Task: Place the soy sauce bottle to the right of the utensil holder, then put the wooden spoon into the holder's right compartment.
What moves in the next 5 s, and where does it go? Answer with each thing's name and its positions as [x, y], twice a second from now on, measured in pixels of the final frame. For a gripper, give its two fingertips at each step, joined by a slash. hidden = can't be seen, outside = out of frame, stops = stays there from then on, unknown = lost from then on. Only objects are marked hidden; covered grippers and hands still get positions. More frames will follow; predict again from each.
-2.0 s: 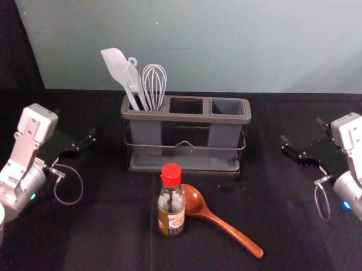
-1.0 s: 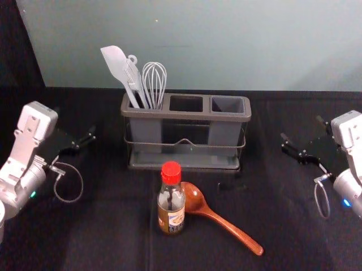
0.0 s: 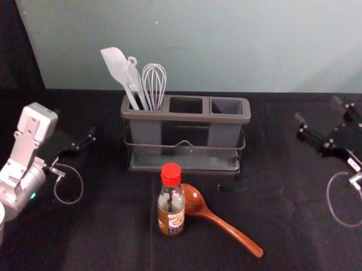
soy sauce bottle with red cap: [171, 202] [171, 202] [171, 202] [171, 202] [171, 202] [172, 201] [172, 200] [173, 199] [192, 183] [240, 168] [282, 162]
robot's right gripper: [295, 119]/[331, 101] [247, 155]/[275, 127] [198, 197]/[220, 162] [175, 203]/[197, 167] [160, 194]/[182, 159] [157, 193]/[179, 158] [161, 185]/[175, 164] [164, 182]/[173, 168] [179, 168]/[189, 154] [239, 149]/[250, 136] [283, 142]/[295, 131]

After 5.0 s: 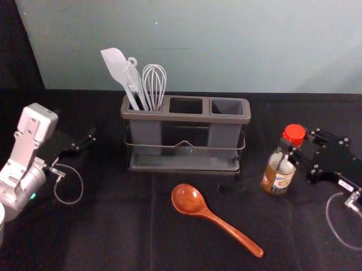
soy sauce bottle with red cap: [282, 162] [287, 152] [273, 142] [266, 138] [266, 137] stops
robot's right gripper: [283, 142]/[295, 131] [287, 132]/[299, 123] [272, 121]/[284, 113] [266, 116]/[278, 109] [267, 115]/[278, 108] [264, 117]/[280, 107] [259, 121]/[287, 103] [265, 114]/[295, 97] [267, 99]/[298, 79] [237, 115]/[263, 83] [188, 174]/[208, 141]

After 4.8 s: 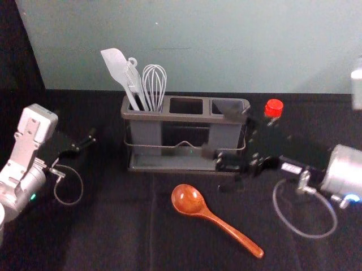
robot's right gripper: [204, 149]/[226, 113] [177, 203]/[197, 173] [178, 210]/[198, 181] [177, 211]/[195, 180] [176, 216]/[194, 186] [176, 215]/[194, 185] [174, 214]/[192, 185] [176, 214]/[194, 185] [177, 216]/[194, 187] [176, 217]/[194, 188] [177, 215]/[192, 190]

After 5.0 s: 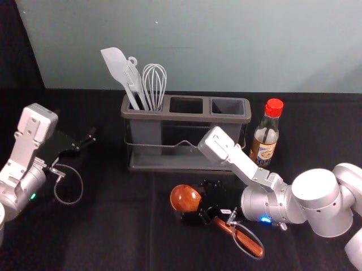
wooden spoon: [211, 217] [208, 209] [205, 156] [212, 84] [206, 56] [205, 45] [206, 49] [209, 60] [213, 72] [219, 87] [222, 101]
robot's right gripper: [177, 215]/[192, 190] [174, 206]/[189, 181] [172, 148]/[191, 119] [181, 72]/[208, 42] [178, 30]/[207, 4] [173, 30]/[202, 6] [178, 33]/[205, 10] [177, 39]/[204, 17] [184, 53]/[211, 30] [202, 69]/[228, 46] [207, 87]/[230, 65]

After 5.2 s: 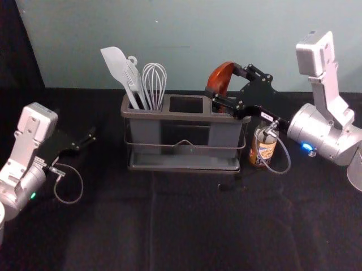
robot's right gripper: [207, 91]/[231, 70] [208, 95]/[232, 73] [207, 97]/[234, 71] [209, 89]/[239, 62] [236, 74]/[272, 48] [290, 94]/[332, 74] [309, 129]/[350, 117] [311, 144]/[350, 137] [309, 148]/[348, 141] stops

